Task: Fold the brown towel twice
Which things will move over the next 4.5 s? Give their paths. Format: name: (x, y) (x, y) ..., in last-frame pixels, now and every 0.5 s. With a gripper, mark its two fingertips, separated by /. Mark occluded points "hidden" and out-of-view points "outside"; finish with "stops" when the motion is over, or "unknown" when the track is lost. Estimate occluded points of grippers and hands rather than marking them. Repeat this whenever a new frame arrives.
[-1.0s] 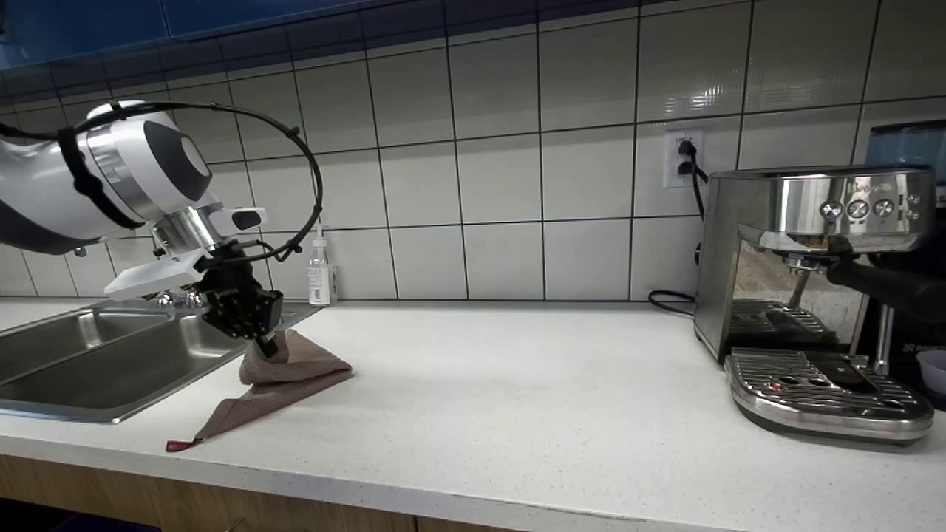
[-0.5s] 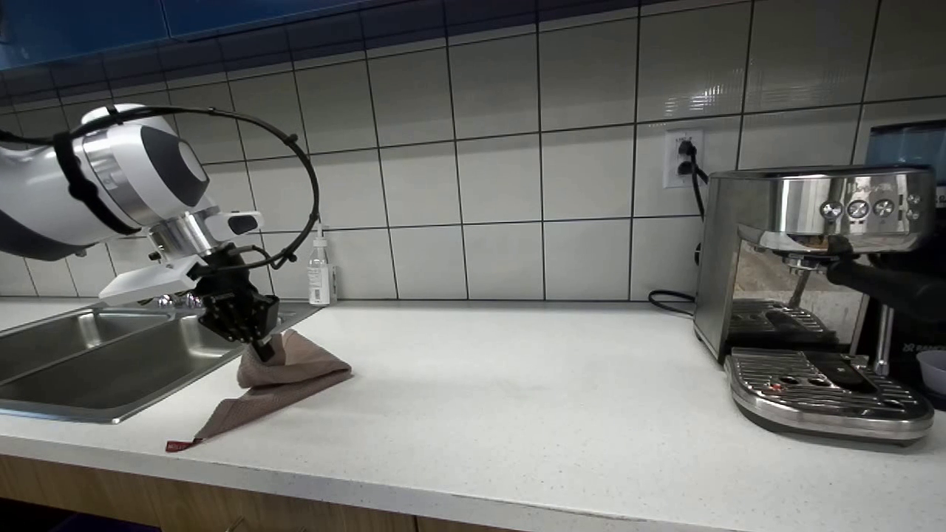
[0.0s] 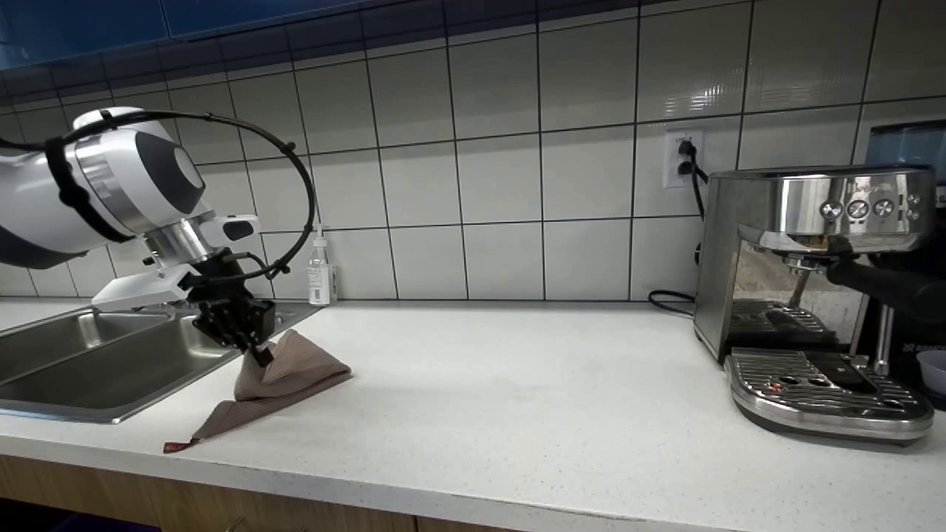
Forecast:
gripper: (267, 362)/(259, 363) (281, 347)/(247, 352) (285, 329)/(241, 335) (284, 324)/(240, 328) (280, 312)/(234, 320) (280, 293)/(230, 305) (283, 279)/(229, 294) (274, 275)/(217, 286) (264, 271)/(204, 278) (262, 269)/(202, 276)

